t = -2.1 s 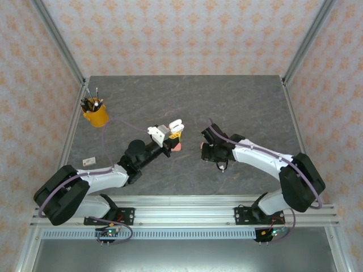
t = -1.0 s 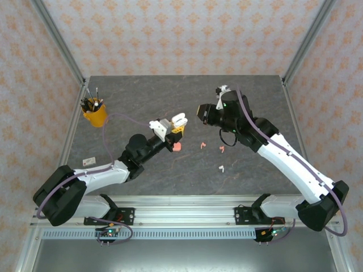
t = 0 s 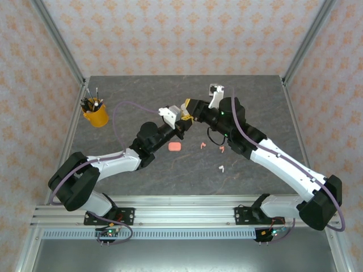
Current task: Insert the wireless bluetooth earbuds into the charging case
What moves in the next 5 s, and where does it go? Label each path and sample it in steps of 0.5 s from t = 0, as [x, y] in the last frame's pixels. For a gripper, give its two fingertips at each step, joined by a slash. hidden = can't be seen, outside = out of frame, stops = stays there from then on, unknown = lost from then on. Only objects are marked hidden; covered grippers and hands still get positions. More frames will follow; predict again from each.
robot's left gripper: [189, 111]/[193, 113] [190, 111]/[193, 113] [190, 111]/[193, 113] [189, 111]/[193, 113] [190, 112]/[193, 114] [190, 113]/[193, 115] [185, 110]/[189, 112] [183, 112]/[186, 114] stops
robot's right gripper: [188, 101]/[191, 101] [187, 104]/[190, 104] [187, 106]/[190, 107] [187, 108]/[190, 108] [187, 108]/[192, 109] [186, 107]/[196, 109] [219, 122]/[233, 127] [221, 155]/[235, 160] [215, 163]/[229, 167] [214, 163]/[227, 167] [210, 165]/[222, 168]

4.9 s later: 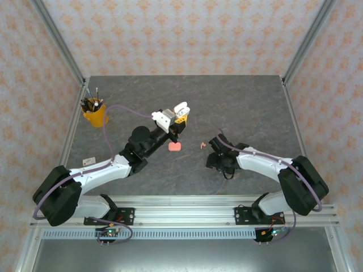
white charging case: [181, 109] [181, 110] [181, 111] [181, 111] [182, 111] [182, 111] [182, 111] [182, 111] [182, 111] [185, 113] [188, 115]
white earbud: [180, 113] [180, 114] [180, 115] [180, 115] [180, 115] [180, 115] [180, 115] [180, 115] [180, 115] [183, 117] [187, 118]
robot's left gripper: [182, 113]/[186, 116] [182, 113]/[186, 116] [182, 114]/[185, 117] [182, 114]/[185, 117] [182, 114]/[186, 117] [182, 114]/[186, 117] [182, 114]/[186, 117] [182, 114]/[186, 117] [182, 115]/[186, 117] [184, 116]/[187, 119] [189, 118]/[192, 121]
robot's right gripper: [211, 164]/[223, 168] [213, 162]/[226, 166] [214, 163]/[224, 166] [215, 164]/[225, 167] [217, 166]/[225, 168] [218, 166]/[223, 167] [219, 166]/[223, 168] [219, 161]/[224, 162] [220, 148]/[224, 149] [219, 122]/[224, 124] [212, 101]/[217, 101]

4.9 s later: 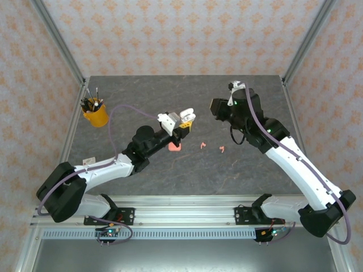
white charging case: [188, 116] [191, 112] [192, 111] [192, 111] [192, 110] stops
white earbud: [186, 119] [188, 116] [189, 114] stops
robot's left gripper: [188, 119]/[191, 122] [191, 116]/[194, 119] [193, 114]/[196, 117] stops
robot's right gripper: [215, 102]/[219, 103] [204, 99]/[209, 98] [197, 103]/[201, 102] [196, 103]/[200, 102] [195, 103]/[198, 101] [196, 104]/[199, 102] [197, 103]/[200, 101] [196, 106]/[199, 104] [195, 107]/[200, 104] [194, 107]/[202, 103] [195, 106]/[207, 100]

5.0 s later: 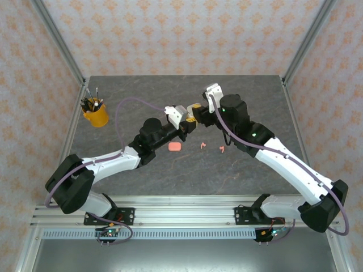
robot's right gripper: [195, 106]/[207, 100] [205, 89]/[217, 86] [207, 97]/[212, 96] [203, 102]/[207, 102] [202, 106]/[205, 105] [207, 104]/[213, 103] [202, 102]/[209, 101] [198, 105]/[206, 104] [200, 105]/[209, 104] [202, 98]/[212, 97] [191, 86]/[201, 85]

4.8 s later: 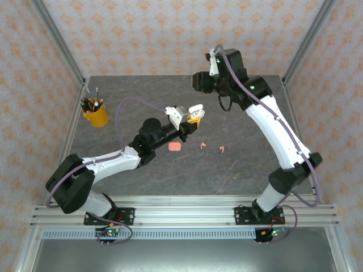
white charging case: [196, 112] [198, 112] [200, 113] [199, 115] [198, 117] [197, 119] [197, 119] [197, 119] hidden [197, 119] [197, 119]
robot's left gripper: [197, 115]/[200, 118] [198, 115]/[201, 118] [199, 115]/[202, 118] [197, 103]/[200, 104] [200, 117]/[203, 116] [196, 121]/[201, 120] [189, 121]/[200, 118] [168, 101]/[187, 99] [136, 99]/[158, 96] [118, 110]/[139, 101] [108, 113]/[127, 102]
robot's right gripper: [195, 80]/[205, 80] [193, 97]/[199, 96] [206, 105]/[213, 104] [221, 107]/[228, 108] [221, 116]/[227, 118] [220, 117]/[229, 121] [221, 116]/[233, 121] [215, 119]/[230, 125] [188, 127]/[204, 129] [169, 137]/[184, 138] [169, 144]/[185, 144]

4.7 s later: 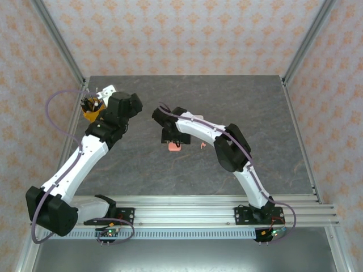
pink charging case: [175, 147] [175, 147] [175, 147] [175, 147] [176, 147] [180, 143] [182, 137] [179, 134] [176, 130] [176, 131] [179, 135]
robot's left gripper: [112, 109]/[132, 98] [107, 115]/[127, 103] [112, 121]/[131, 109] [117, 129]/[135, 118] [121, 134]/[139, 124] [136, 144]/[152, 136] [152, 140]/[164, 134] [154, 138]/[165, 131] [142, 128]/[154, 118] [140, 129]/[153, 119] [139, 130]/[152, 120]
robot's right gripper: [169, 141]/[185, 141] [169, 146]/[184, 146] [169, 147]/[183, 147] [170, 147]/[181, 147] [171, 146]/[181, 147] [179, 142]/[189, 144] [181, 131]/[189, 136] [179, 125]/[189, 133] [170, 125]/[184, 132] [170, 129]/[183, 133] [174, 133]/[184, 135]

